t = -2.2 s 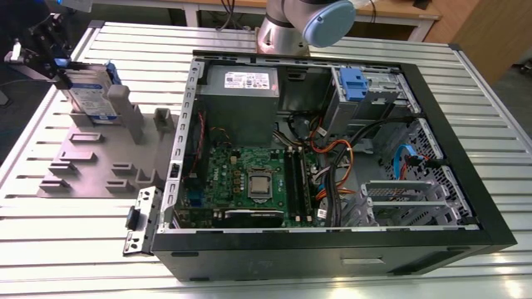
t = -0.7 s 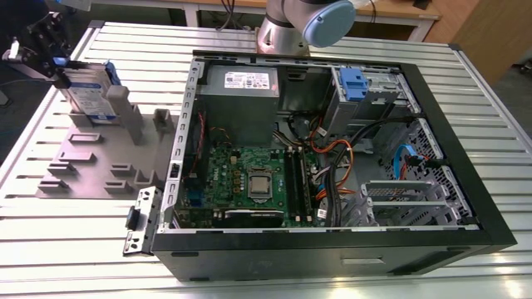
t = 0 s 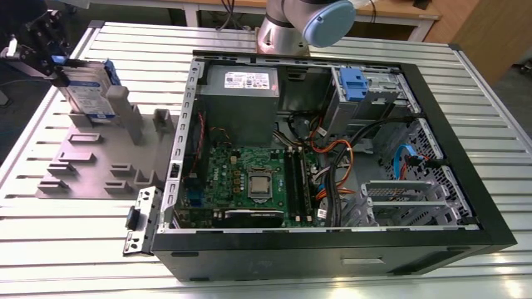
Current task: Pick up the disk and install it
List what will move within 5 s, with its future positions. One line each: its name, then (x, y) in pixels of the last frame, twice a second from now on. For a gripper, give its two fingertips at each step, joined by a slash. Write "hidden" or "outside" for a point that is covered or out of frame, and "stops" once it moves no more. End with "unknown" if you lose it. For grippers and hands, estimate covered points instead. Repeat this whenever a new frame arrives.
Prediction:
gripper: (69, 74)/(63, 84) (68, 73)/(62, 82) (67, 71)/(61, 81) (66, 70)/(60, 80) (66, 70)/(60, 80) (66, 69)/(59, 79) (65, 67)/(58, 77) stops

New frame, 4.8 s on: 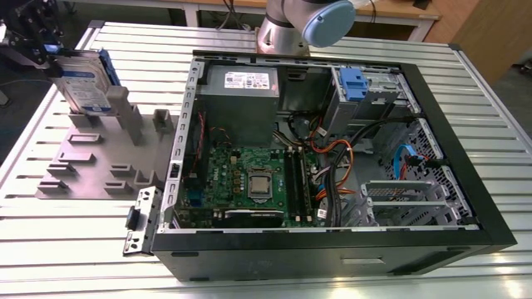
gripper: (64, 65)/(57, 75) (63, 65)/(56, 74) (63, 64)/(56, 74) (62, 63)/(55, 73) (62, 62)/(55, 72) (61, 61)/(54, 71) (60, 60)/(53, 70) (60, 59)/(53, 69) stops

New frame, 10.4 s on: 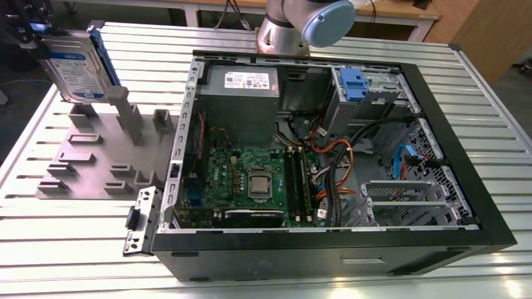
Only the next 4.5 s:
hard disk in blue caddy: (79, 66) (79, 64) (79, 63) (79, 63) (79, 63) (79, 62) (78, 61) (78, 59) stops
gripper: (53, 47)/(45, 57) (53, 46)/(45, 56) (53, 45)/(45, 55) (53, 44)/(45, 54) (53, 44)/(45, 54) (52, 43)/(45, 54) (52, 43)/(44, 53) (52, 42)/(44, 52) (52, 42)/(44, 52) (48, 36)/(40, 46)

